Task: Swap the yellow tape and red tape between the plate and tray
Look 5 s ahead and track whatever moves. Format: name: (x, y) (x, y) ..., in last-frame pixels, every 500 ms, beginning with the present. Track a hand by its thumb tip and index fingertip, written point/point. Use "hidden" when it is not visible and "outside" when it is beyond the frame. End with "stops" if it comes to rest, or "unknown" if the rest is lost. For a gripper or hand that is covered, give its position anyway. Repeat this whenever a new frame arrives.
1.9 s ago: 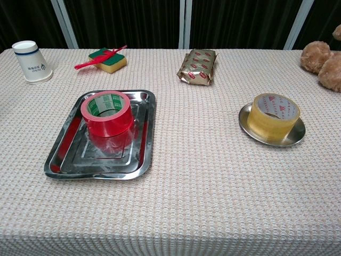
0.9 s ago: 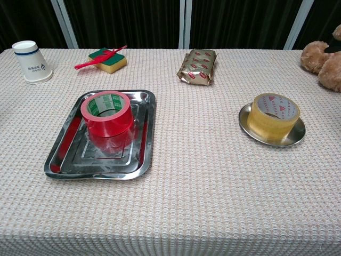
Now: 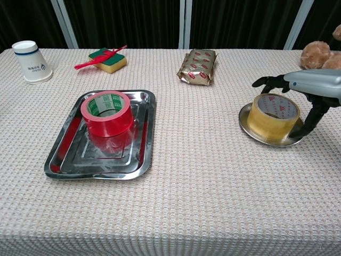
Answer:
yellow tape roll: (273, 117) (266, 97) (216, 110) (196, 126) (194, 130) stops
red tape roll: (107, 114) (107, 114) (107, 114) (107, 114) (107, 114) (107, 114) (107, 114) (107, 113) (114, 102) (158, 86) (179, 91)
left robot hand: outside outside outside outside outside (42, 121)/(70, 57) (79, 126)/(109, 73) (99, 130)/(130, 89) (109, 120)/(137, 84) (153, 103)/(180, 69) (175, 100)/(203, 64)
right robot hand: (289, 137)/(253, 86) (280, 116)/(247, 72) (232, 127)/(194, 86) (212, 142)/(168, 95) (231, 124)/(188, 66) outside outside outside outside outside outside

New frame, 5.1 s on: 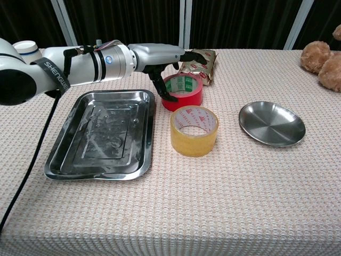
yellow tape roll: (194, 131) (194, 131) (194, 131) (194, 131) (194, 131) (188, 126) (106, 111) (110, 118) stops
left robot hand: (177, 100)/(206, 63) (160, 106)/(198, 65) (155, 141)/(211, 99) (168, 140)/(224, 110) (169, 147)/(225, 123) (167, 139)/(218, 115) (91, 129)/(133, 95) (82, 131)/(125, 86) (0, 88)/(23, 43) outside outside
right robot hand: outside outside outside outside outside outside outside outside (326, 84)/(292, 20) (221, 102)/(183, 57) (192, 111)/(158, 73)

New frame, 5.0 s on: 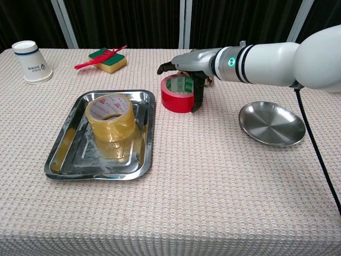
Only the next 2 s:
red tape roll: (182, 93) (185, 77) (246, 88) (267, 112) (270, 118)
right robot hand: (192, 111)/(158, 73) (194, 94)/(160, 49) (256, 107)/(218, 56) (277, 131)/(238, 81) (280, 138)/(240, 87)

